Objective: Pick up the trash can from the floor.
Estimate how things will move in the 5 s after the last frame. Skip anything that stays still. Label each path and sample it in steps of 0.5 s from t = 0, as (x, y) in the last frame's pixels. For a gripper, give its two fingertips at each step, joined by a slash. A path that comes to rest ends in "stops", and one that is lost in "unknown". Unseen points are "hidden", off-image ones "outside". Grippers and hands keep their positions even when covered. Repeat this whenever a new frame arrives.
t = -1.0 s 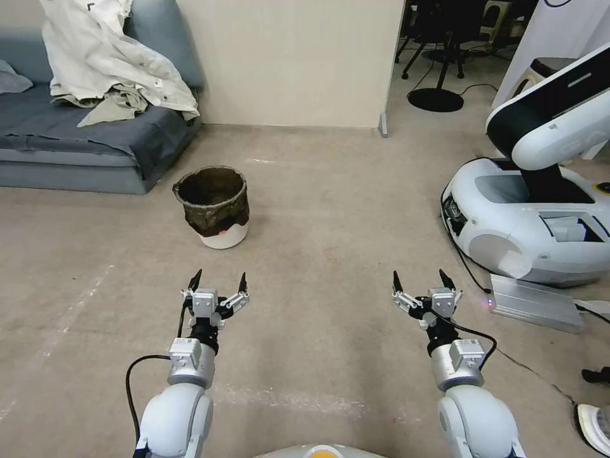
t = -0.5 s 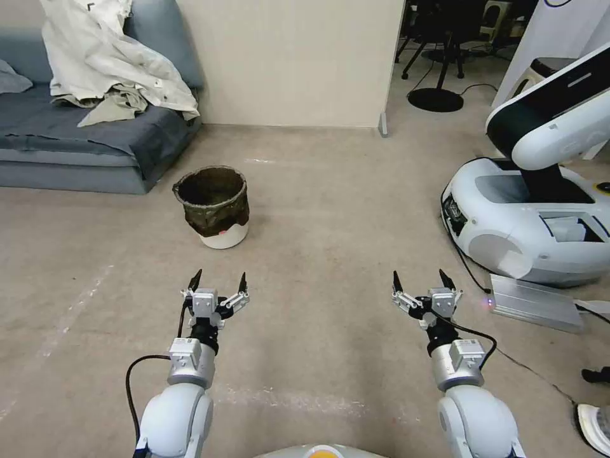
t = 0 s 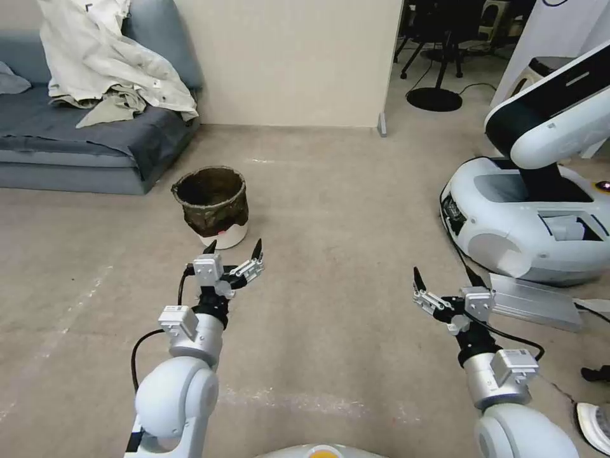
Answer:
white trash can with dark liner: (213, 206) (213, 206) (223, 204) (255, 200) (298, 196) (306, 197) (306, 211) (306, 236) (305, 259) (306, 270) (306, 270)
robot's left gripper: (217, 241)/(262, 239) (202, 251)/(248, 250) (200, 255)/(246, 253) (193, 258)/(240, 255) (190, 258)/(237, 253) (189, 258)/(237, 253) (189, 256)/(237, 252) (190, 256)/(237, 252) (193, 254)/(239, 249) (217, 251)/(256, 245) (241, 240)/(274, 234)
robot's right gripper: (467, 263)/(416, 264) (469, 260)/(418, 259) (468, 258)/(419, 257) (463, 256)/(414, 256) (461, 256)/(413, 256) (457, 256)/(410, 258) (456, 257)/(408, 258) (455, 257)/(407, 258) (453, 257)/(406, 259) (447, 254)/(400, 257) (455, 257)/(407, 258)

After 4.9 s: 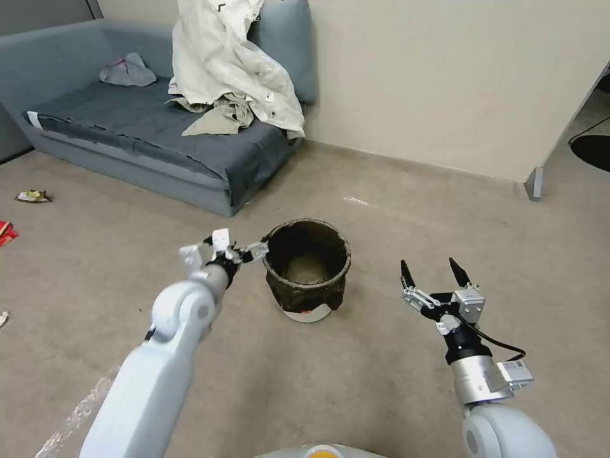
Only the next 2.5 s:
robot's left gripper: (237, 242)/(270, 236) (251, 250)/(282, 243) (256, 260)/(284, 253) (264, 263)/(280, 259) (272, 261)/(272, 261) (263, 246)/(263, 246)

